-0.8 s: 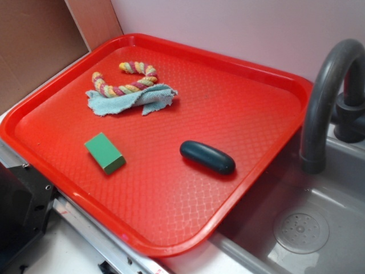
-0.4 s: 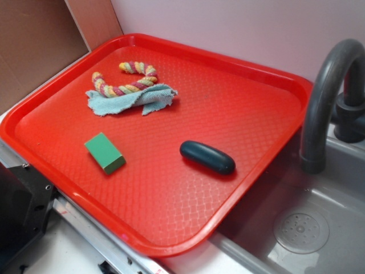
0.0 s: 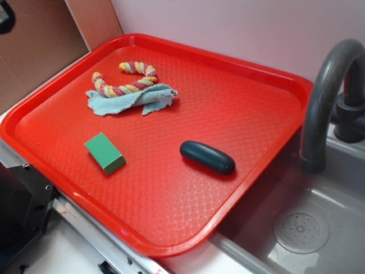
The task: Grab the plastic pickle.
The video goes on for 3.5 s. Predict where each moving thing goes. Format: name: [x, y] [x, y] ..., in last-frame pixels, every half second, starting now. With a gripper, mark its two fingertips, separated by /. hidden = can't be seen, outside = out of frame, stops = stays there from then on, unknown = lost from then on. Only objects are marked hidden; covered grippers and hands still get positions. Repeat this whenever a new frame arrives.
dark green plastic pickle: [208, 157] [208, 157] [208, 157] [208, 157] [208, 157] [168, 119] [128, 82] [96, 52]
robot's right gripper: outside/[13, 27] [100, 33]/[103, 63] [179, 64]/[166, 101] [205, 108]/[185, 149] [223, 146]/[203, 187] [233, 156]/[220, 183] [180, 106]/[179, 128] [91, 42]/[104, 49]

